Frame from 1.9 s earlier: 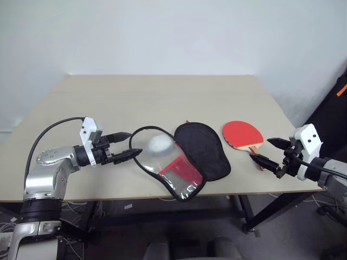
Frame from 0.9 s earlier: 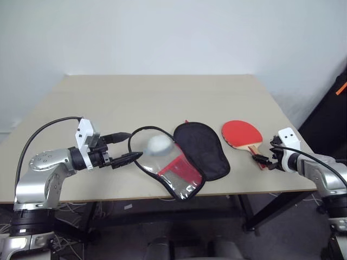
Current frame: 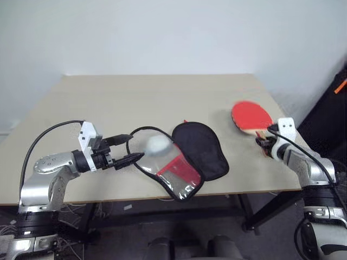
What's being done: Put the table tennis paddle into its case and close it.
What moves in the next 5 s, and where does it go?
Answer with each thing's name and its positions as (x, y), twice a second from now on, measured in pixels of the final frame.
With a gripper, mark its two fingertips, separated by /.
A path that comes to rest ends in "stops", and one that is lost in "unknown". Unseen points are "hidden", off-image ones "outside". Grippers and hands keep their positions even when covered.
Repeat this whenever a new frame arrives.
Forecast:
red table tennis paddle: (254, 123) (205, 130) (200, 139) (200, 142) (200, 142) (200, 142) (200, 142) (202, 143) stops
red and black paddle case: (182, 158) (182, 158) (182, 158) (182, 158) (182, 157) (182, 156) (184, 155) (195, 151) (205, 150) stops
left gripper: (134, 136)/(145, 154) (136, 136)/(147, 153) (136, 136)/(147, 153) (136, 135)/(147, 152) (131, 139)/(140, 153) (125, 144)/(133, 155) (134, 149)/(139, 154) (173, 146)/(177, 149) (195, 151)/(199, 154) (203, 162)/(206, 165) (208, 167)/(211, 169)
right gripper: (264, 137)/(256, 139) (219, 144)/(212, 147) (213, 150)/(206, 154) (213, 150)/(205, 156) (226, 142)/(216, 151) (244, 133)/(230, 144) (259, 127)/(244, 143) (262, 136)/(253, 159) (264, 136)/(255, 159) (262, 137)/(252, 160) (258, 139)/(248, 161)

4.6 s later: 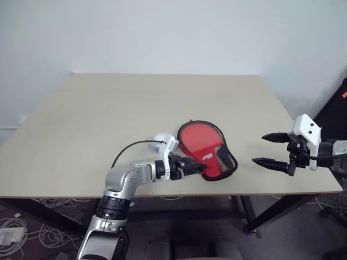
red table tennis paddle: (204, 143) (204, 143) (206, 143) (206, 144) (206, 144) (205, 145) (202, 152) (199, 163) (198, 169) (196, 171) (195, 171)
red and black paddle case: (207, 149) (207, 149) (209, 149) (209, 150) (209, 150) (208, 151) (205, 160) (202, 172) (200, 181) (196, 183) (195, 183)
left gripper: (204, 164)/(207, 167) (209, 167)/(211, 170) (214, 160)/(216, 162) (212, 159)/(214, 161) (207, 160)/(208, 163) (201, 164)/(203, 167) (196, 173)/(198, 176) (190, 187)/(191, 191) (186, 196)/(187, 199) (181, 199)/(182, 201) (175, 186)/(178, 189)
right gripper: (261, 137)/(252, 160) (258, 139)/(247, 161) (256, 139)/(245, 160) (255, 139)/(244, 159) (254, 137)/(243, 158) (253, 137)/(242, 157) (252, 136)/(240, 156) (249, 136)/(237, 156) (246, 138)/(235, 158) (243, 139)/(233, 160) (238, 135)/(229, 156)

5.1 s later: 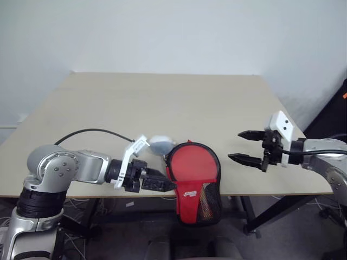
white and blue plush zipper charm: (160, 146) (160, 146) (160, 145) (160, 145) (162, 145) (161, 143) (159, 138) (162, 130) (172, 123) (185, 123) (197, 133)
left gripper: (174, 183)/(177, 186) (142, 116)/(155, 126) (146, 127)/(159, 135) (153, 135)/(164, 141) (161, 138)/(172, 144) (166, 140)/(176, 146) (164, 135)/(172, 138) (167, 127)/(175, 130) (176, 122)/(184, 124) (188, 121)/(196, 124) (201, 133)/(206, 138)
right gripper: (237, 134)/(228, 155) (198, 136)/(194, 140) (188, 146)/(186, 149) (182, 156)/(179, 158) stops

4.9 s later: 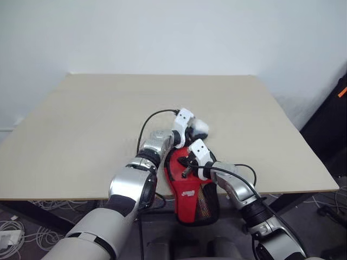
white and blue plush zipper charm: (197, 130) (196, 144) (192, 142) (191, 145) (189, 147) (190, 147) (189, 147) (188, 144) (192, 139) (197, 134) (208, 135)
left gripper: (202, 131)/(208, 135) (198, 141)/(195, 151) (183, 132)/(187, 148) (180, 141)/(184, 151) (176, 158)/(179, 160) (191, 162)/(194, 165) stops
right gripper: (180, 157)/(177, 159) (179, 158)/(177, 160) (179, 159)/(176, 161) (201, 151)/(194, 158) (229, 141)/(216, 154) (216, 130)/(201, 142) (201, 138)/(187, 151) (195, 137)/(182, 152) (197, 134)/(186, 147) (200, 130)/(194, 139) (212, 131)/(207, 139)

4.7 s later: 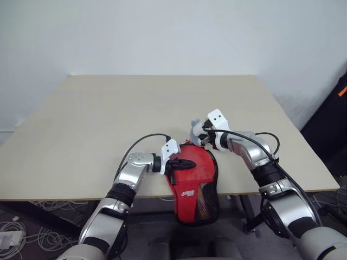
red table tennis paddle: (192, 171) (192, 171) (193, 171) (193, 171) (193, 175) (193, 179) stops
red and black paddle case: (192, 183) (192, 183) (192, 183) (193, 183) (192, 187) (190, 192) stops
white and blue plush zipper charm: (200, 133) (213, 137) (227, 146) (238, 168) (239, 197) (237, 213) (235, 211) (232, 212) (224, 231) (218, 240) (200, 234)
left gripper: (194, 163)/(196, 165) (193, 162)/(196, 165) (193, 162)/(196, 164) (193, 162)/(196, 164) (194, 162)/(197, 164) (195, 163)/(197, 166) (195, 166)/(198, 168) (196, 168)/(198, 170) (197, 169)/(200, 172) (199, 169)/(201, 172) (190, 164)/(192, 170)
right gripper: (203, 128)/(198, 137) (217, 132)/(212, 140) (232, 141)/(228, 149) (244, 164)/(240, 173) (247, 193)/(243, 204) (246, 210)/(242, 220) (244, 208)/(240, 218) (242, 210)/(237, 220) (234, 228)/(229, 240) (230, 236)/(225, 251) (228, 194)/(222, 214)

